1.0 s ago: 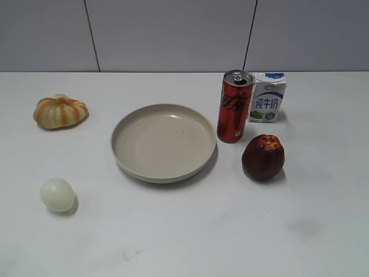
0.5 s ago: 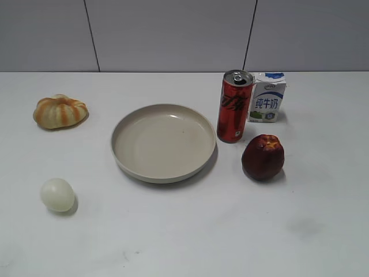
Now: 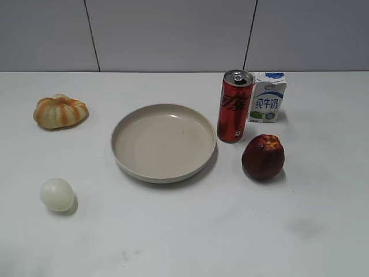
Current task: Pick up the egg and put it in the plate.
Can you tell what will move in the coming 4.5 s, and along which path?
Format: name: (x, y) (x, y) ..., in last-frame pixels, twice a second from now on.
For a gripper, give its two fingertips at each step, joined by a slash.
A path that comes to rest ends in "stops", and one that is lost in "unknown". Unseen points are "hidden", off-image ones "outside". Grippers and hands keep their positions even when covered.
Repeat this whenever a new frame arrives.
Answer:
white egg: (58, 195) (58, 195) (58, 195) (58, 195) (82, 152) (141, 109) (163, 141) (166, 141) stops
robot's left gripper: outside outside/(29, 174) (29, 196)/(69, 181) (48, 214)/(81, 201) (69, 177)/(93, 174) (140, 109)/(160, 112) (148, 136)/(177, 141) (42, 97)/(75, 100) outside outside

